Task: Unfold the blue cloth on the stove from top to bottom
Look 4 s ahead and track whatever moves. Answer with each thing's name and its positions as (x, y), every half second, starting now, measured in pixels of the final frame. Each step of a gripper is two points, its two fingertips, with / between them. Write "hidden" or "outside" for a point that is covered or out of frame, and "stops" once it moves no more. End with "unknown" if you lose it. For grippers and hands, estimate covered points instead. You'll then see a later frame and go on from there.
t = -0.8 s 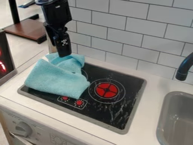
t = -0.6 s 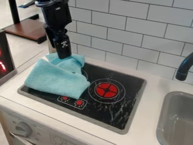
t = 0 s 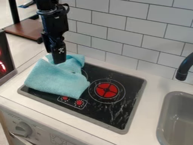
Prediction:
light blue cloth: (57, 76) (57, 76) (57, 76) (57, 76) (60, 76) (62, 77) (58, 80) (55, 81) (53, 82)
black robot gripper: (60, 63)/(50, 53) (54, 64)/(46, 53) (51, 68)/(43, 58) (47, 72)/(40, 62) (49, 71)/(44, 65) (48, 74)/(47, 70) (31, 93)/(37, 88) (24, 98)/(34, 92) (17, 104)/(31, 95)

